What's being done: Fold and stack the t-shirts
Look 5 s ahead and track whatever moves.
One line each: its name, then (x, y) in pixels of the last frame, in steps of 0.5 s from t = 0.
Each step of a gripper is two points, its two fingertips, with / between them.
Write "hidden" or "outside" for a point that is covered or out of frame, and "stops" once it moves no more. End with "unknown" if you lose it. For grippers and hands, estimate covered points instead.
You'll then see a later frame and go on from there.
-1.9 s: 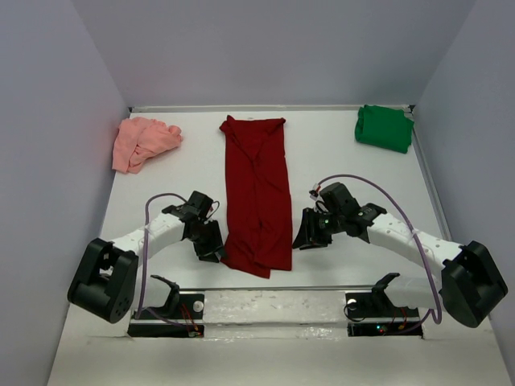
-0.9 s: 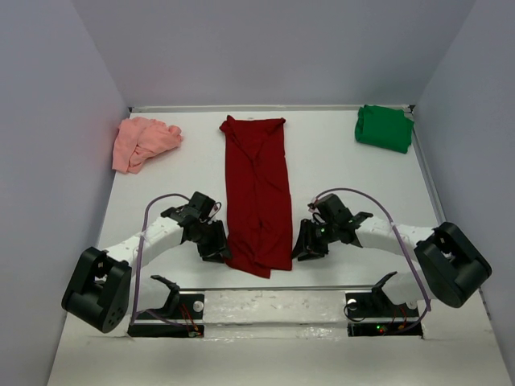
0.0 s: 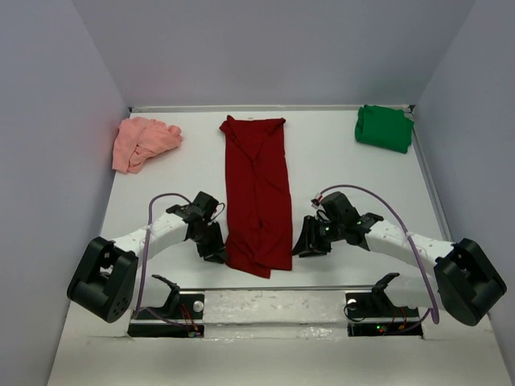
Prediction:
red t-shirt: (257, 196) (257, 196) (257, 196) (257, 196) (260, 196) (261, 195) (262, 195) (261, 183) (259, 177) stops
robot's left gripper: (223, 261)/(227, 260) (226, 260)/(226, 260) (227, 260)/(227, 260) (229, 259)/(229, 259) (231, 258)/(231, 258) (235, 251)/(235, 251) (237, 247)/(237, 247) (245, 222)/(245, 222) (246, 214)/(246, 214) (239, 222)/(239, 222) (240, 220)/(240, 220)
robot's right gripper: (291, 254)/(297, 256) (292, 257)/(299, 259) (289, 265)/(296, 267) (286, 268)/(288, 269) (296, 263)/(296, 263) (300, 254)/(300, 254) (304, 250)/(304, 250) (297, 222)/(297, 222) (297, 205)/(297, 205) (302, 207)/(302, 207) (300, 198)/(300, 198)

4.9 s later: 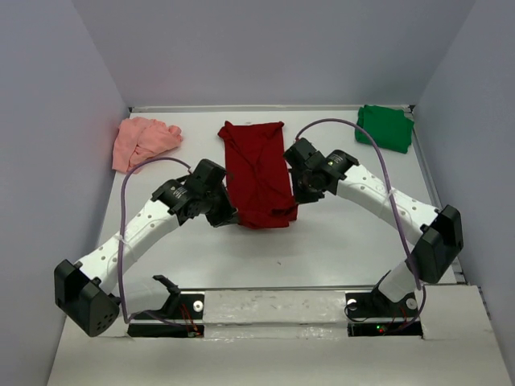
robot's left gripper: (239, 220)/(239, 220) (238, 210)/(238, 210) (232, 201)/(232, 201) (231, 189)/(231, 189) (233, 182)/(233, 182) (228, 179)/(228, 179) (228, 170)/(229, 170) (219, 155)/(231, 150) (227, 164)/(238, 161) (239, 175)/(239, 175) (242, 178)/(242, 178)
robot's right gripper: (300, 201)/(300, 201) (293, 181)/(293, 181) (292, 183)/(292, 183) (285, 170)/(285, 170) (281, 172)/(281, 172) (279, 170)/(283, 169) (279, 162)/(288, 161) (281, 163)/(288, 162) (268, 165)/(278, 162) (282, 179)/(282, 179) (277, 176)/(277, 176)

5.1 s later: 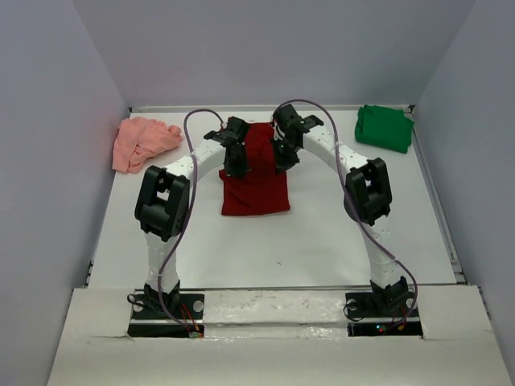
red t-shirt: (254, 170) (257, 176) (260, 185) (265, 199) stops
robot's left gripper: (243, 177)/(243, 177) (245, 183)/(245, 183) (250, 200)/(250, 200) (251, 206)/(251, 206) (249, 175)/(249, 175) (246, 189)/(246, 189) (248, 204)/(248, 204) (248, 207)/(248, 207) (235, 211)/(235, 211) (240, 213)/(240, 213) (243, 215)/(243, 215)
robot's right gripper: (275, 174)/(275, 174) (276, 187)/(276, 187) (285, 205)/(285, 205) (291, 213)/(291, 213) (280, 204)/(291, 201) (271, 199)/(284, 195) (281, 205)/(281, 205) (287, 204)/(287, 204) (296, 214)/(304, 212) (296, 212)/(296, 212) (297, 215)/(297, 215)

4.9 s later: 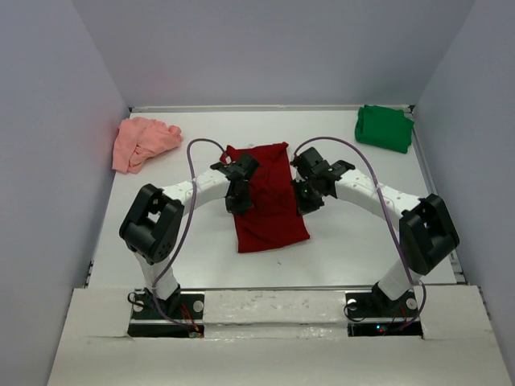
robot's left gripper: (243, 214)/(243, 214) (243, 215)/(243, 215) (244, 211)/(244, 211) (241, 209)/(241, 209) (231, 192)/(231, 192) (232, 220)/(232, 220) (231, 233)/(234, 232) (229, 238)/(237, 235) (232, 246)/(242, 242) (236, 244)/(245, 240) (239, 242)/(239, 242)
robot's right gripper: (297, 215)/(297, 215) (296, 221)/(296, 221) (298, 234)/(298, 234) (294, 240)/(294, 240) (293, 223)/(293, 223) (298, 240)/(314, 239) (296, 239)/(310, 240) (291, 244)/(305, 246) (295, 238)/(307, 241) stops

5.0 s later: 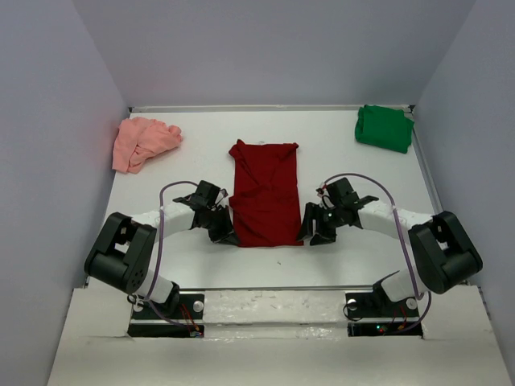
red t-shirt: (266, 196) (266, 196) (267, 199) (268, 208) (270, 219) (270, 207) (268, 199) (266, 194) (266, 190) stops
robot's left gripper: (239, 242)/(239, 242) (239, 242)/(239, 242) (239, 243)/(239, 243) (242, 248)/(242, 248) (236, 257)/(236, 257) (239, 234)/(239, 234) (240, 202)/(240, 202) (236, 182)/(236, 182) (237, 173)/(237, 173) (240, 171)/(240, 171) (228, 169)/(237, 166)
robot's right gripper: (296, 239)/(309, 243) (294, 237)/(300, 239) (303, 237)/(303, 237) (308, 241)/(308, 241) (312, 252)/(312, 252) (312, 230)/(312, 230) (301, 196)/(301, 196) (301, 175)/(301, 175) (296, 163)/(296, 163) (292, 165)/(294, 165) (290, 145)/(301, 145)

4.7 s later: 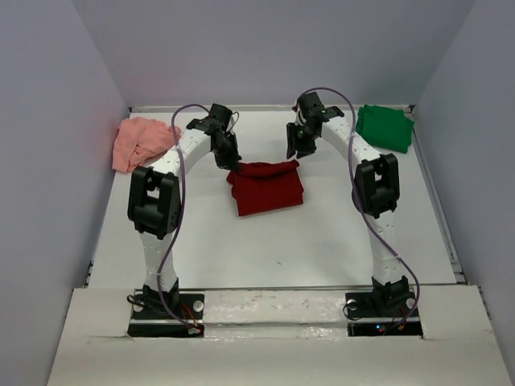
robot's left gripper: (239, 170)/(239, 170) (220, 164)/(235, 159) (221, 160)/(228, 158) (252, 171)/(252, 171) (257, 174)/(257, 174) (255, 179)/(255, 179) (252, 183)/(252, 183) (253, 184)/(253, 184) (253, 174)/(253, 174) (245, 168)/(245, 168) (230, 168)/(230, 168)
robot's right gripper: (288, 157)/(296, 157) (291, 145)/(303, 145) (290, 160)/(290, 160) (276, 173)/(276, 173) (274, 177)/(274, 177) (274, 173)/(274, 173) (278, 161)/(278, 161) (277, 163)/(277, 163) (282, 148)/(282, 148) (283, 167)/(283, 167) (290, 183)/(290, 183)

